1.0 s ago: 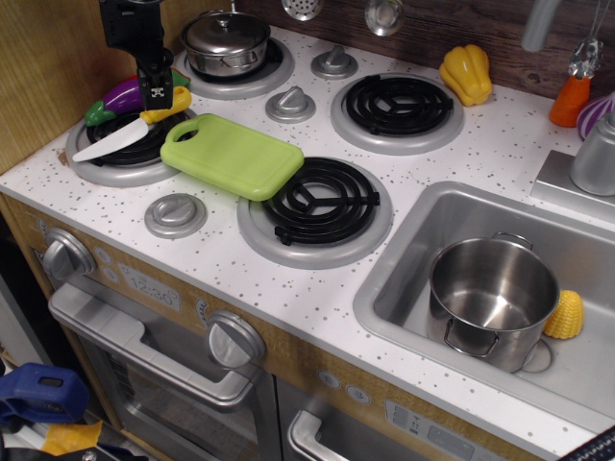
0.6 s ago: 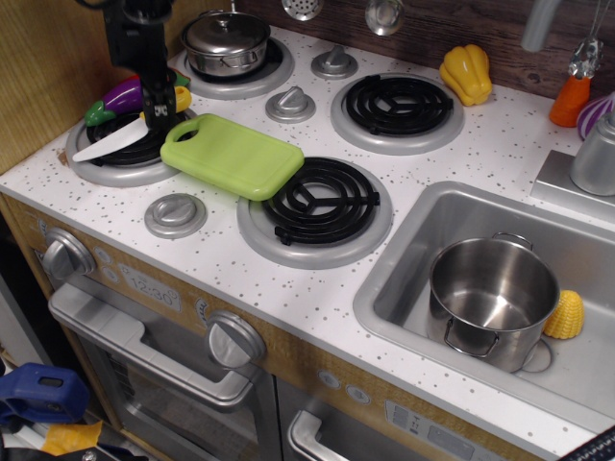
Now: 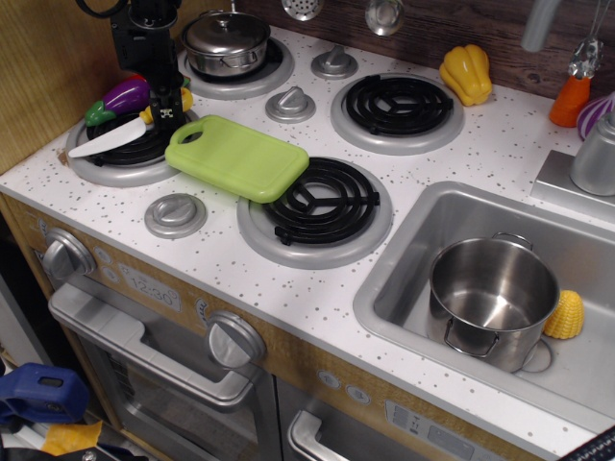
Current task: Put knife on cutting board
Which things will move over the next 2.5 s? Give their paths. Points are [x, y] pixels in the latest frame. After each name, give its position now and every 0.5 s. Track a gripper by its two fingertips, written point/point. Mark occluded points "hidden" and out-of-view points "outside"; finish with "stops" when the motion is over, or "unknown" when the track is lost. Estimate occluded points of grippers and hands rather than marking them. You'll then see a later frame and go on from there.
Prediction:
toy knife with yellow handle: [135, 125] [129, 116] [134, 87] [199, 111] [213, 133] [225, 155]
black robot gripper: [168, 134]/[155, 109] [165, 129]/[156, 113] [174, 92]/[165, 82] [240, 110]/[230, 99] [254, 130]/[242, 118] [260, 140]/[247, 125]

